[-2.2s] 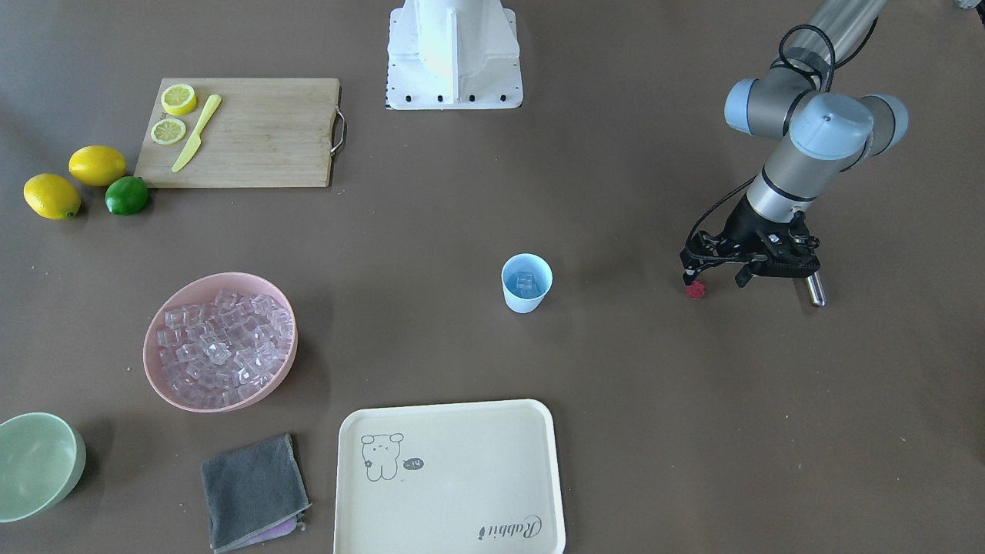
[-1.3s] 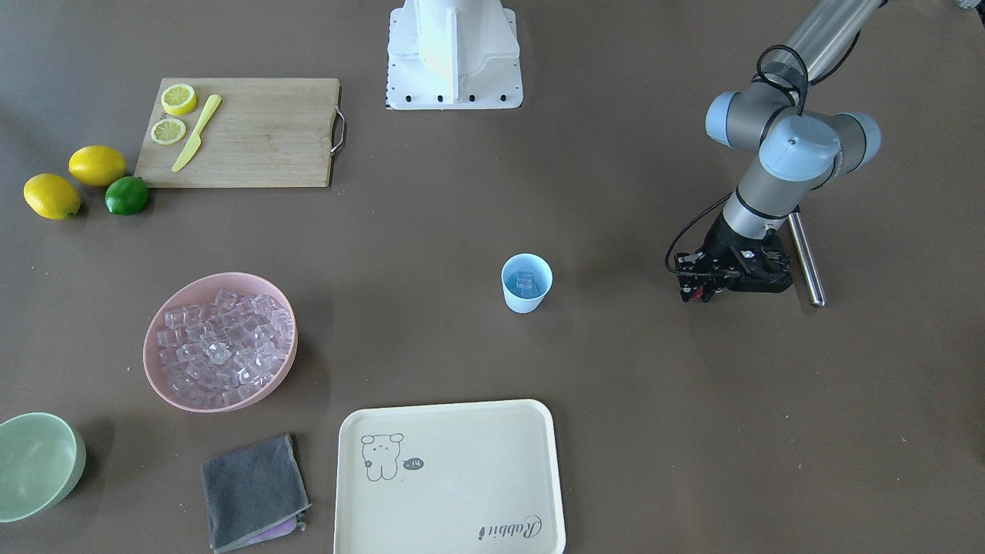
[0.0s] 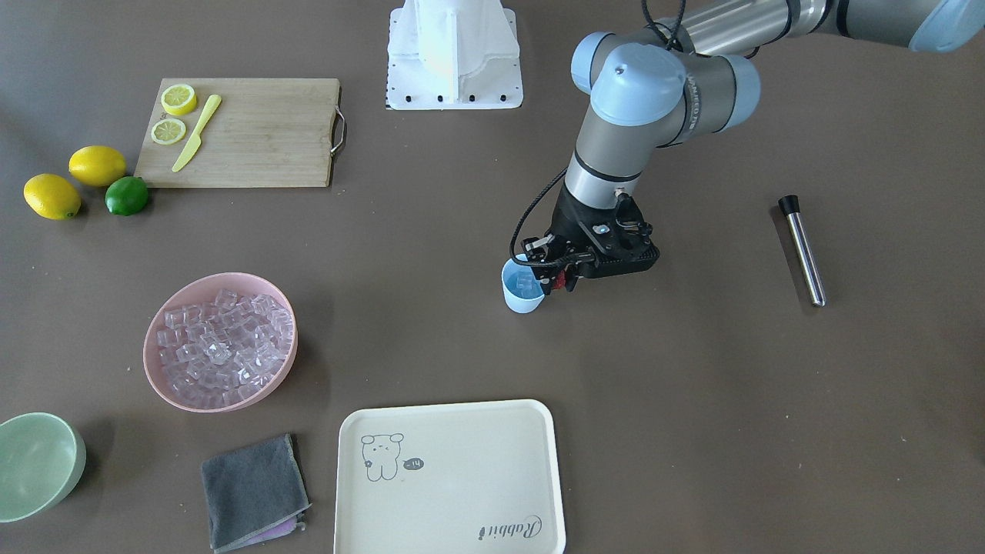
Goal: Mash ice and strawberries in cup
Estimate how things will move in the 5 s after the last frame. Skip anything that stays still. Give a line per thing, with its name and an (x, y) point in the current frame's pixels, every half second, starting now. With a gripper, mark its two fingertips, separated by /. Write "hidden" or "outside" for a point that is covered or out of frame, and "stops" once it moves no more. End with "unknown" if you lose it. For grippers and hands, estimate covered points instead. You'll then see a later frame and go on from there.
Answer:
red strawberry: (559, 280) (545, 284) (531, 289) stops
steel muddler with black tip: (803, 251) (803, 251) (803, 251) (803, 251) (803, 251) (803, 251) (802, 252) (800, 255) (729, 258) (631, 262) (534, 266)
robot's left gripper: (567, 286)/(548, 289) (549, 287)/(528, 291) (582, 270)/(530, 278) (697, 265)/(646, 272) (813, 264)/(761, 267) (845, 281)/(797, 283) (821, 284)/(804, 284) (815, 284)/(800, 283) (790, 341)/(771, 337) (680, 338)/(657, 329) (540, 264)/(517, 253)

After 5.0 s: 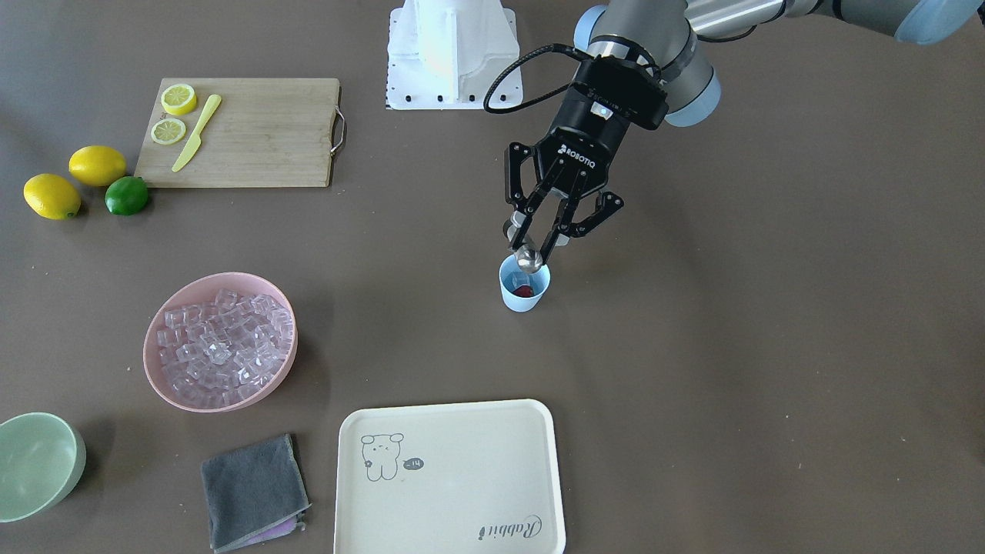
steel muddler with black tip: (526, 266) (526, 276) (525, 286) (527, 292) (533, 295) (531, 290) (523, 277) stops
robot's left gripper: (538, 263)/(516, 252) (529, 261)/(506, 249) (535, 279)/(512, 268) (541, 314)/(520, 303) (546, 317)/(525, 307) (548, 303)/(526, 292) (532, 276)/(510, 266) (531, 275)/(511, 266) (533, 281)/(514, 272) (526, 266)/(506, 256) (524, 274)/(505, 265)

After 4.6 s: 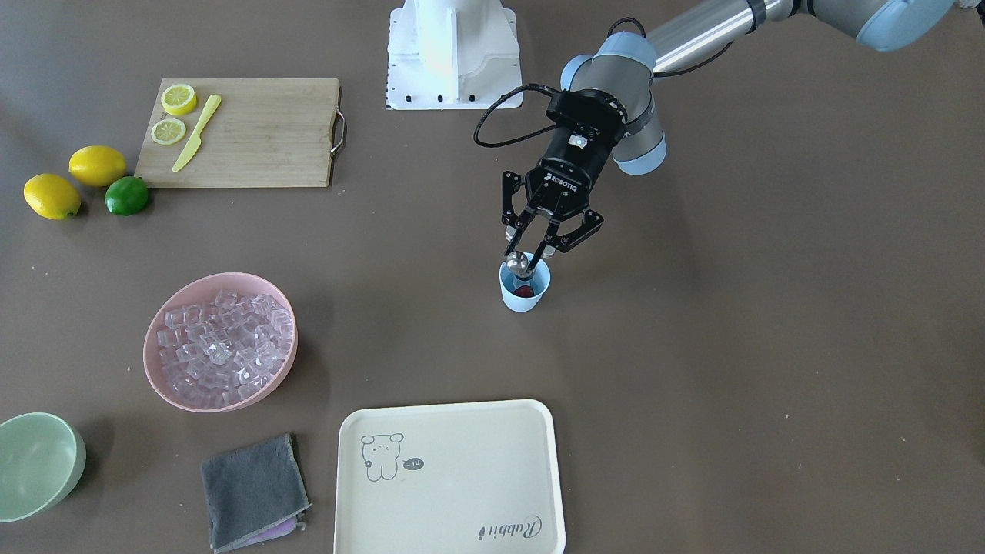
steel muddler with black tip: (522, 272) (523, 276) (527, 281) (627, 304) (690, 307) (731, 298) (773, 289) (784, 293) (770, 309) (764, 317) (763, 318)
robot's left gripper: (527, 269)/(507, 259) (523, 272)/(504, 263) (538, 287)/(516, 276) (628, 340)/(606, 328) (779, 333)/(761, 326) (827, 277)/(814, 273) (852, 245)/(840, 240) (869, 258)/(854, 254) (868, 274)/(837, 267) (884, 272)/(842, 262) (951, 257)/(898, 247)

